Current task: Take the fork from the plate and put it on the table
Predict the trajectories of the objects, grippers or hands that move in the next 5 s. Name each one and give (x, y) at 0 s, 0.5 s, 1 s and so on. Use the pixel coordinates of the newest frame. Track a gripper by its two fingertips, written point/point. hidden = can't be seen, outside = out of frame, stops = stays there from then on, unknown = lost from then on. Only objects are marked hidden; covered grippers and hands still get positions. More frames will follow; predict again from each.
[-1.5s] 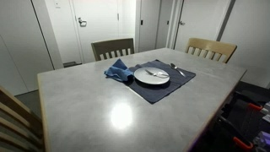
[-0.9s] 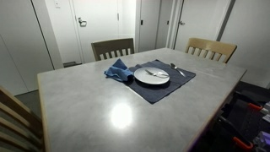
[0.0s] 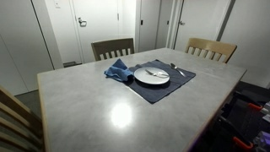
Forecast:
gripper: outside (195, 1)/outside (196, 1)/(187, 0) (193, 6)/(184, 5) (178, 18)/(170, 18) (166, 30)/(161, 32) (164, 32)/(160, 33) (166, 44)/(162, 45) (164, 55)/(160, 57) (163, 56)/(158, 59) (163, 60)/(158, 63)

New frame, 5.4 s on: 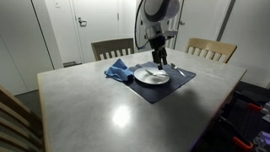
silver fork: (156, 74) (156, 74) (156, 74) (156, 74) (156, 74) (157, 74) (157, 74) (159, 72) (163, 70) (168, 69) (170, 68)
gripper: (165, 65)/(161, 69) (163, 67)/(160, 73) (163, 69)/(161, 75) (162, 71)/(161, 76) (160, 73)/(159, 78) (159, 75)/(159, 77) (158, 75)/(158, 76) (160, 73)/(159, 74) (163, 71)/(163, 72) (167, 71)/(166, 72) (170, 67)/(170, 67)

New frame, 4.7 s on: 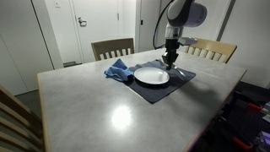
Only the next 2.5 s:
gripper: (169, 70)/(168, 70) (170, 64)/(169, 64) (169, 68)/(168, 68) (168, 72)/(168, 72) (171, 70)/(167, 71) (178, 63)/(169, 64)

